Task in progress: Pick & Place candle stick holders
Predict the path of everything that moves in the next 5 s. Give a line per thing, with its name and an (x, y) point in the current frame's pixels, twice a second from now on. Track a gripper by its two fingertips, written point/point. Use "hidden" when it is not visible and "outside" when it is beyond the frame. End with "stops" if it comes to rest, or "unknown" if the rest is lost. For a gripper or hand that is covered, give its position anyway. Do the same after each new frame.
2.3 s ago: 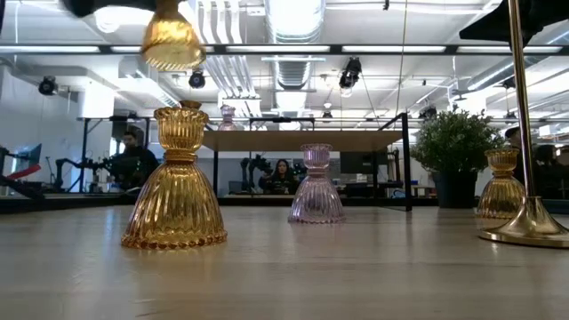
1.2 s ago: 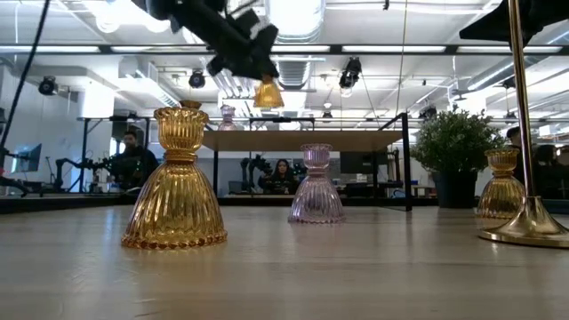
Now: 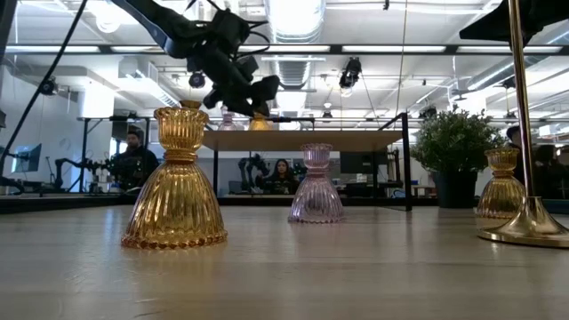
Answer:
robot's left gripper: (259, 113)/(267, 113) (256, 116)/(265, 116) (254, 118)/(266, 118) (255, 117)/(267, 116) (256, 114)/(268, 113) (254, 114)/(271, 112) (256, 111)/(274, 109) (257, 107)/(275, 105) (261, 96)/(278, 94) (272, 55)/(290, 54) (297, 79)/(302, 79)

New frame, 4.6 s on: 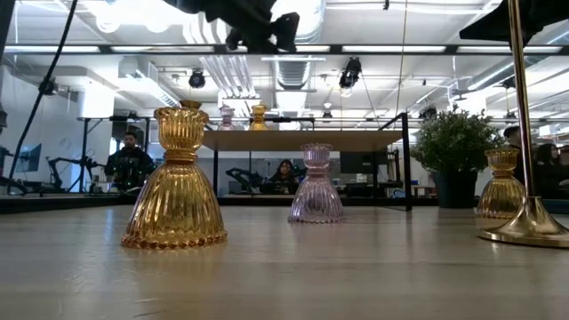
robot's left gripper: (280, 50)/(296, 49) (297, 86)/(299, 86) (280, 103)/(280, 103) (276, 105)/(276, 105) (270, 108)/(270, 108) (268, 109)/(268, 109) (295, 72)/(295, 72) (278, 19)/(278, 19) (273, 90)/(270, 89) (305, 111)/(298, 110) (300, 152)/(291, 155)

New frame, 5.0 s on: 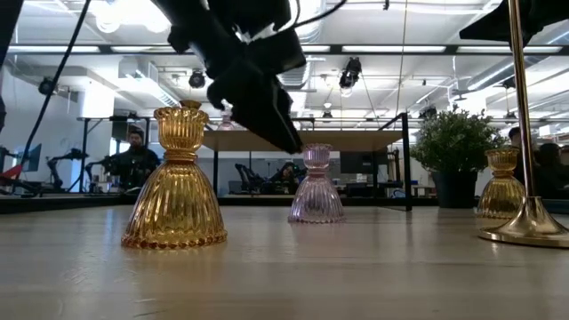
pink glass candlestick holder: (317, 184) (317, 184) (316, 184) (320, 156) (324, 93) (300, 73) (292, 107) (289, 117) (286, 120) stops
robot's left gripper: (300, 152)/(291, 155) (319, 175)/(315, 179) (331, 180)/(329, 182) (329, 181)/(328, 182) (338, 60)/(344, 55) (294, 68)/(305, 66) (292, 100)/(302, 100) (289, 114)/(299, 114) (283, 118)/(293, 119) stops

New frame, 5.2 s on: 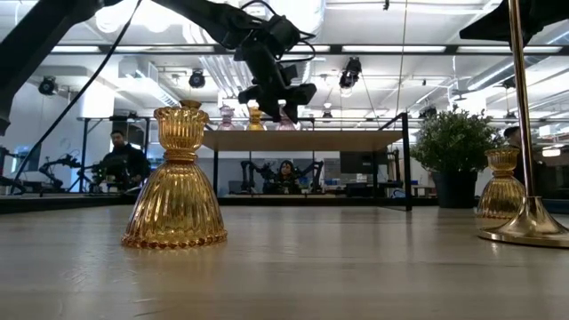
robot's left gripper: (284, 119)/(295, 120) (284, 119)/(295, 120) (284, 119)/(295, 120) (283, 119)/(294, 120) (283, 119)/(294, 120) (284, 119)/(294, 120) (284, 119)/(295, 120) (283, 119)/(297, 120) (283, 118)/(297, 120) (285, 115)/(300, 117) (288, 97)/(301, 100)

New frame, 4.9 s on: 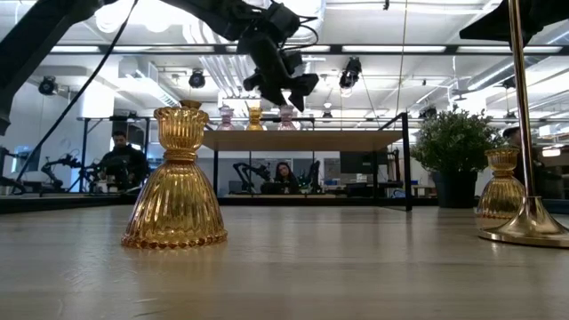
robot's left gripper: (287, 105)/(301, 108) (312, 38)/(324, 38) (316, 58)/(316, 58) (255, 71)/(255, 71) (250, 82)/(250, 82) (252, 80)/(251, 82) (254, 94)/(253, 95) (255, 99)/(255, 100) (257, 104)/(257, 106) stops

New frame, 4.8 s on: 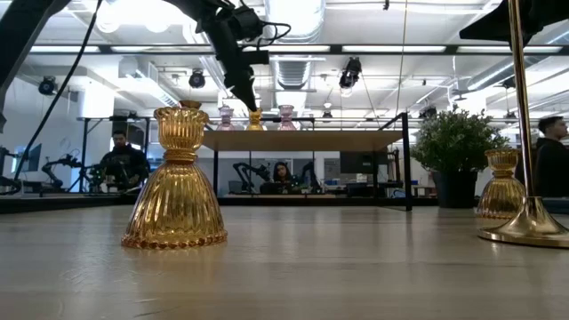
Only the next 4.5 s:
robot's left gripper: (255, 107)/(255, 109) (256, 107)/(255, 109) (255, 108)/(255, 109) (268, 75)/(269, 77) (316, 82)/(319, 82) (306, 102)/(308, 103) (304, 104)/(304, 104) (300, 107)/(300, 107) (303, 105)/(303, 105) outside

